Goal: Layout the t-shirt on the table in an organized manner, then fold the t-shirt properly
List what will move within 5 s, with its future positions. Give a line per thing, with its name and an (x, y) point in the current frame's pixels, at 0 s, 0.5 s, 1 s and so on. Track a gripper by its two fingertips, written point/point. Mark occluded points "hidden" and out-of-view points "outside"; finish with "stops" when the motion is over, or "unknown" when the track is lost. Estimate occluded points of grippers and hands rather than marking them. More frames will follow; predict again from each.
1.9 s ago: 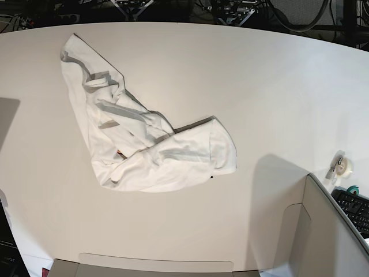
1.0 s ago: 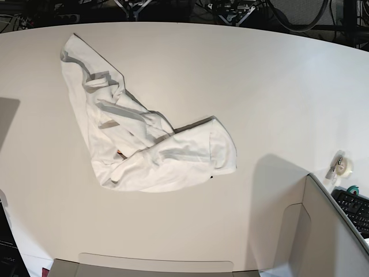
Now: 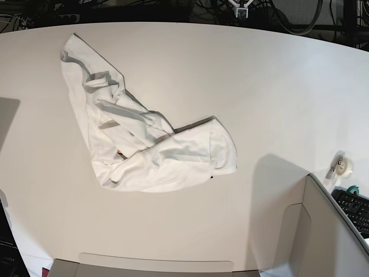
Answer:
robot's left gripper: (222, 3)/(221, 3) outside (198, 11)/(198, 11) (196, 56)/(194, 55) (193, 109)/(180, 101) (194, 139)/(182, 131) (172, 121)/(162, 112) (167, 127)/(160, 116) (162, 138)/(155, 127) (171, 160)/(166, 152) (194, 180)/(194, 180)
robot's right gripper: outside outside (62, 40)/(62, 40) (58, 100)/(46, 99) (90, 148)/(76, 148) (116, 110)/(102, 112) (110, 129)/(95, 130) (112, 128)/(97, 129) (108, 124)/(94, 124) (116, 106)/(114, 106) (102, 90)/(101, 91)

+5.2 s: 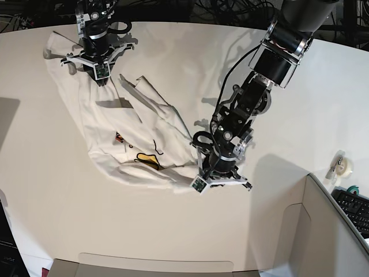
white printed t-shirt: (133, 126) (129, 116) (120, 115) (103, 123) (99, 123) stops
robot's left gripper: (198, 196)/(197, 195) (210, 218)/(209, 217) (219, 226)/(208, 216) (226, 229)/(214, 220) (213, 192)/(201, 181) (208, 132)/(196, 120) (144, 86)/(140, 78) (157, 150)/(157, 150) (183, 159)/(183, 159) (192, 167)/(188, 164) (208, 160)/(196, 154)
robot's right gripper: (99, 86)/(98, 86) (83, 67)/(81, 67) (44, 90)/(43, 91) (12, 117)/(8, 117) (46, 133)/(41, 134) (29, 161)/(25, 163) (12, 139)/(9, 140) (10, 119)/(9, 119) (4, 111)/(4, 111) (16, 133)/(16, 133) (43, 123)/(37, 128)

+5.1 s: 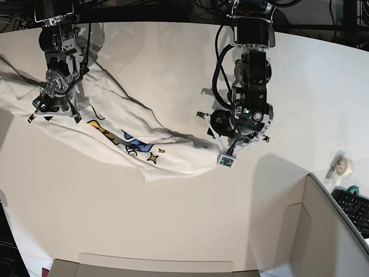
white printed t-shirt: (100, 123) (102, 120) (126, 99) (138, 94) (138, 93) (137, 100) (151, 112) (162, 120) stops
robot's left gripper: (210, 157)/(198, 150) (177, 145)/(176, 144) (178, 153)/(177, 153) (188, 151)/(187, 151) (157, 101)/(156, 101) (172, 84)/(171, 83) (210, 141)/(210, 141) (212, 182)/(211, 182) (204, 224)/(192, 219) (206, 107)/(206, 106) (204, 90)/(203, 90)
robot's right gripper: (44, 122)/(38, 128) (66, 114)/(65, 114) (139, 107)/(139, 108) (116, 164)/(115, 164) (138, 194)/(138, 194) (147, 181)/(146, 182) (92, 159)/(91, 159) (97, 111)/(96, 111) (110, 154)/(109, 154) (127, 189)/(126, 189) (101, 177)/(101, 177)

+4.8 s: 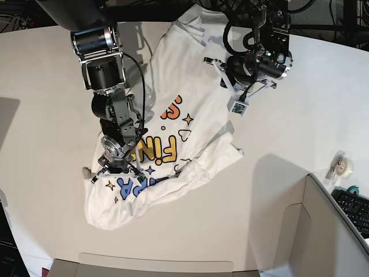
white printed t-shirt: (163, 123) (156, 120) (150, 117) (144, 114) (144, 114) (136, 120) (127, 126) (123, 129) stops
robot's left gripper: (202, 91)/(202, 90) (208, 97)/(208, 97) (251, 143)/(251, 143) (255, 155)/(254, 154) (245, 107)/(244, 106) (246, 99)/(245, 98) (250, 131)/(250, 131) (242, 162)/(242, 162) (243, 167)/(242, 166) (244, 177)/(232, 169) (226, 142)/(215, 134)
robot's right gripper: (110, 182)/(109, 183) (93, 158)/(93, 158) (80, 131)/(79, 131) (78, 130)/(77, 130) (132, 165)/(131, 165) (144, 169)/(143, 169) (97, 167)/(96, 168) (73, 156)/(72, 156) (60, 170)/(59, 170) (72, 163)/(71, 164) (93, 155)/(92, 156)

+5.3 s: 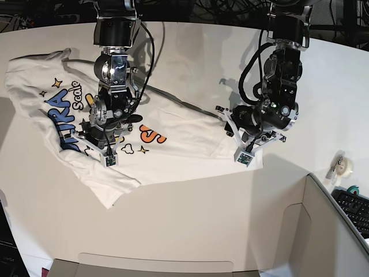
white printed t-shirt: (125, 129) (125, 129) (125, 129) (127, 128) (140, 120) (147, 115) (151, 117) stops
robot's left gripper: (223, 148)/(211, 140) (216, 147)/(202, 140) (212, 143)/(209, 141) (212, 146)/(211, 145) (237, 96)/(236, 95) (233, 58)/(232, 57) (286, 98)/(274, 93) (262, 125)/(250, 120) (268, 125)/(257, 121) (266, 122)/(255, 118) (258, 114)/(258, 114)
robot's right gripper: (93, 157)/(92, 157) (93, 157)/(92, 157) (93, 157)/(92, 157) (96, 155)/(95, 155) (87, 155)/(86, 155) (84, 158)/(83, 158) (81, 164)/(80, 164) (103, 173)/(102, 173) (157, 178)/(156, 178) (179, 170)/(178, 171) (179, 171)/(178, 172)

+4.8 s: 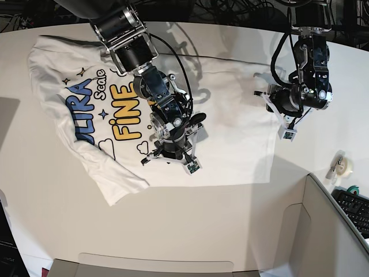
white printed t-shirt: (153, 117) (152, 120) (147, 126) (146, 128) (146, 128) (146, 128) (146, 128) (147, 128) (149, 124) (152, 119) (155, 115)
robot's left gripper: (261, 118)/(254, 116) (258, 119)/(257, 119) (266, 92)/(265, 92) (277, 140)/(262, 135) (264, 146)/(251, 144) (256, 144)/(243, 142) (246, 140)/(245, 140) (261, 129)/(260, 129) (259, 75)/(259, 75) (273, 65)/(267, 62) (308, 86)/(300, 84)
robot's right gripper: (178, 169)/(177, 169) (178, 174)/(177, 175) (168, 185)/(168, 185) stops

